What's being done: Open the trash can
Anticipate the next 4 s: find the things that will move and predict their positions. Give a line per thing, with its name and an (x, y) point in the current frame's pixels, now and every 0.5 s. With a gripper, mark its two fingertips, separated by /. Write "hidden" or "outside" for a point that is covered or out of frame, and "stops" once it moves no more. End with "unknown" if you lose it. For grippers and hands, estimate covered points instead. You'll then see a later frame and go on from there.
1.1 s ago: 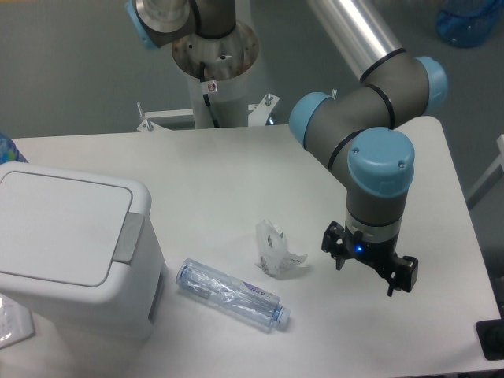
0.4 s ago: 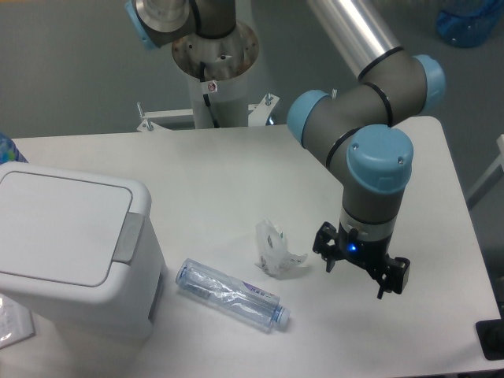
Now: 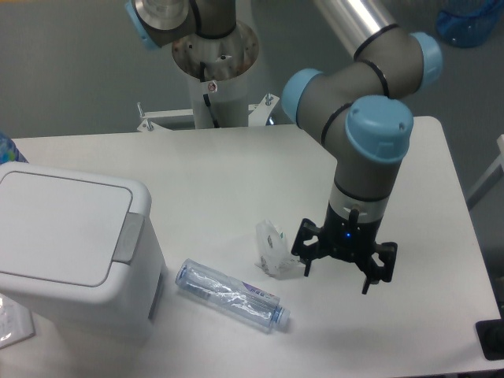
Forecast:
white trash can lid: (61, 228) (61, 228) (61, 228) (61, 228) (61, 228) (48, 216) (5, 178) (5, 184) (5, 189)
gripper: (365, 291)/(312, 274) (310, 288)/(251, 275) (225, 280)/(161, 257) (198, 269)/(137, 247) (197, 268)/(138, 247) (192, 268)/(134, 247) (192, 267)/(134, 247) (241, 261)/(180, 245) (374, 277)/(314, 268)

